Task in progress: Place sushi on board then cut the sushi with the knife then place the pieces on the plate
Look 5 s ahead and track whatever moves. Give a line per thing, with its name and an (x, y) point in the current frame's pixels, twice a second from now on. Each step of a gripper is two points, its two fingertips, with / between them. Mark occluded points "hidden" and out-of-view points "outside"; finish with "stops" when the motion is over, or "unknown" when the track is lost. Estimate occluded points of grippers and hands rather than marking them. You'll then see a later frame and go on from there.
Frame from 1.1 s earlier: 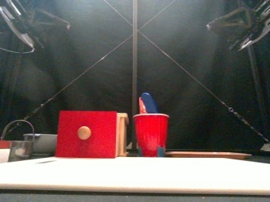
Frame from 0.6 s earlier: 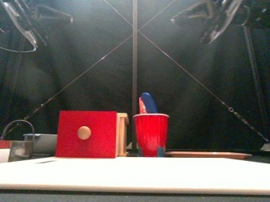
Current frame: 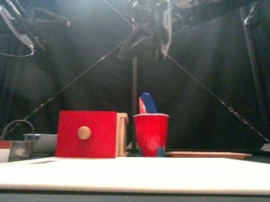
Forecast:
dark green toy sushi roll: hidden hidden hidden hidden hidden hidden hidden (100, 76) (142, 66) (158, 80) (164, 101)
left gripper: (68, 24)/(44, 50) (62, 28)/(39, 54) (57, 33)/(35, 59) (54, 40)/(32, 64) (54, 39)/(32, 63) (53, 40)/(32, 64) (53, 41)/(31, 64) (52, 42)/(31, 65) (52, 41)/(31, 65) (55, 42)/(32, 65) (59, 42)/(35, 66)
right gripper: (119, 57)/(156, 62) (101, 79)/(126, 86) (86, 99)/(101, 107) (81, 112)/(95, 118) (85, 119)/(102, 124) (86, 122)/(99, 126) (90, 102)/(100, 105) (97, 67)/(105, 70) (139, 49)/(150, 49) (156, 63)/(166, 64) (165, 85)/(171, 86)

